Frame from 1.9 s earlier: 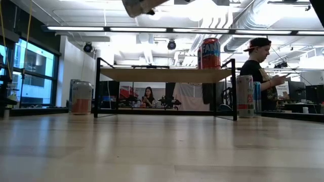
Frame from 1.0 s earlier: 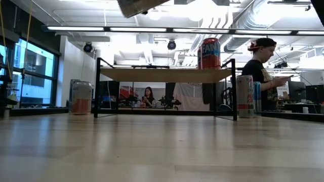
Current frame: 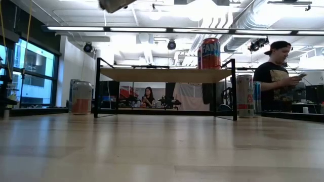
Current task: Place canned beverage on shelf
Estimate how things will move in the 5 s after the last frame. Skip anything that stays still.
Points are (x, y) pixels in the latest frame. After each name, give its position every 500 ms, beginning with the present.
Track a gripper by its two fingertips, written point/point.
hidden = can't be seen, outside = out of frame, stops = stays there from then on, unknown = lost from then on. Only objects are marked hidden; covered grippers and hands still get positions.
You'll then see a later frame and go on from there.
tall silver beverage can: (118, 2) (121, 1) (146, 5) (147, 4) (147, 5) (160, 18) (172, 31) (173, 40) (171, 49) (169, 53) (166, 53)
robot's left gripper: (126, 8)/outside outside (157, 2)/outside (159, 0)/outside (158, 3)/outside (139, 12)/outside (123, 7)/outside stops
robot's right gripper: outside/(207, 0) outside/(191, 7) outside outside outside outside (166, 17)/(179, 22) (163, 40)/(176, 43) (160, 44)/(174, 47) stops

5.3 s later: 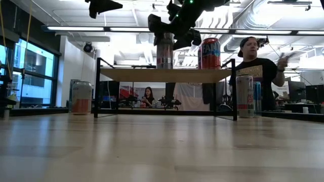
tall silver beverage can: (165, 53) (165, 51) (167, 49) (167, 49) (167, 49) (167, 49) (175, 48) (180, 46) (185, 48) (187, 51) (187, 51)
robot's left gripper: (123, 7)/outside (123, 7)/outside (123, 7)/outside (140, 22)/(145, 11) (157, 37)/(165, 30) (162, 49)/(171, 44) (175, 50)/(182, 46) (176, 42)/(179, 38) (187, 45)/(189, 41) (189, 52)/(191, 48) (189, 52)/(191, 47)
robot's right gripper: (155, 45)/(171, 49) (161, 44)/(181, 48) (172, 12)/(183, 28) (202, 6)/(210, 19) (202, 4)/(210, 18) (202, 4)/(211, 18) (201, 3)/(211, 19) (201, 5)/(211, 19) (198, 9)/(208, 23) stops

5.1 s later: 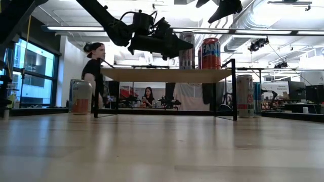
robot's left gripper: (189, 52)/(191, 47) (188, 52)/(191, 46) (186, 51)/(191, 44) (178, 28)/(183, 19) (178, 21)/(182, 2) (184, 21)/outside (188, 32)/(194, 21) (194, 45)/(194, 45) (187, 52)/(187, 52) (185, 55)/(185, 55) (186, 56)/(186, 56)
robot's right gripper: (197, 9)/(208, 23) (197, 9)/(209, 23) (197, 9)/(209, 23) (197, 9)/(209, 23) (199, 5)/(210, 20) (225, 4)/(232, 19) outside/(254, 7) outside/(255, 8) stops

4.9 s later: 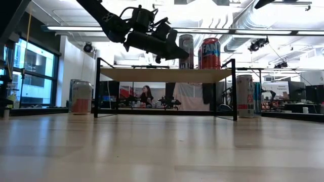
robot's left gripper: (187, 56)/(187, 56) (188, 53)/(188, 53) (172, 44)/(172, 44) (176, 61)/(176, 61) (179, 59)/(179, 59) (181, 56)/(181, 56) (178, 55)/(178, 55) outside outside outside outside
robot's right gripper: outside/(255, 8) outside/(255, 8) outside/(255, 7) outside/(255, 7) outside/(254, 7) outside/(254, 7) outside/(254, 7) outside/(248, 3) outside outside outside

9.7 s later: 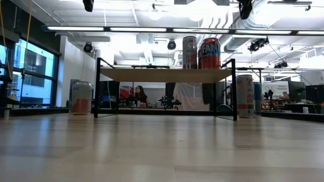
robot's right gripper: outside outside outside outside outside outside outside outside outside outside/(215, 9) outside/(224, 2)

